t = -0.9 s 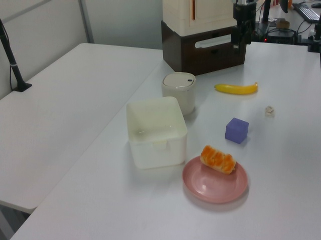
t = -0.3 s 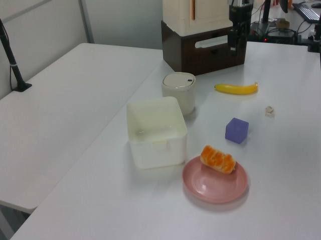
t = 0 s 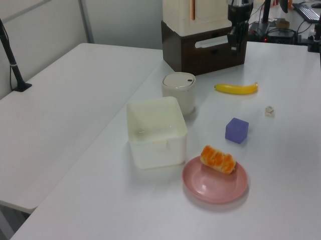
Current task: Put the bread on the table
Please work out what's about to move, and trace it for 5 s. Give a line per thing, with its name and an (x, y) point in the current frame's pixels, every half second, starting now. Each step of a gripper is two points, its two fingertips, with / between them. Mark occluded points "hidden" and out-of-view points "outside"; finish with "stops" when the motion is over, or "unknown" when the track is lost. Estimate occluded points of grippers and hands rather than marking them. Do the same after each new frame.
cream mini trash bin lid: (179, 79) (179, 79) (179, 79) (176, 74) (170, 69) stops
gripper: (238, 51)/(235, 55) (209, 53)/(207, 55) (187, 76)/(186, 78) (183, 68)/(182, 69) (207, 75)/(206, 78) (212, 83)/(208, 94) (212, 79)/(207, 89) (197, 70)/(196, 71) (204, 73)/(203, 75) (218, 100)/(217, 114) (216, 137)/(213, 155)

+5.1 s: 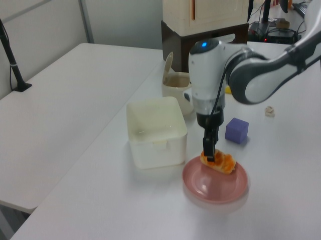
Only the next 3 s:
orange-topped bread roll: (218, 160) (218, 161) (218, 163) (216, 124) (219, 103) (213, 116) (213, 116)
gripper: (215, 141)/(211, 160) (215, 147)/(212, 167) (214, 159)/(214, 167) (213, 122)/(213, 126) (218, 99)/(217, 106) (219, 92)/(215, 106) (229, 54)/(220, 64)

